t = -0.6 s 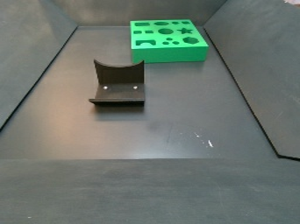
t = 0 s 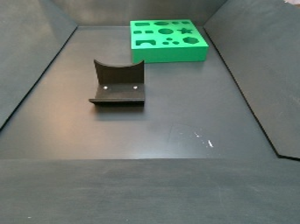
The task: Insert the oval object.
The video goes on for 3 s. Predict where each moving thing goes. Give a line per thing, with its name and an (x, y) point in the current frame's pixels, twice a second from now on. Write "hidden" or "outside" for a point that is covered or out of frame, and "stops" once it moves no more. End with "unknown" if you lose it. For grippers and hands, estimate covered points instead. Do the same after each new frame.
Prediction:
blue oval peg: hidden hidden (160, 7) (162, 7) (162, 8) (163, 10) (163, 12)

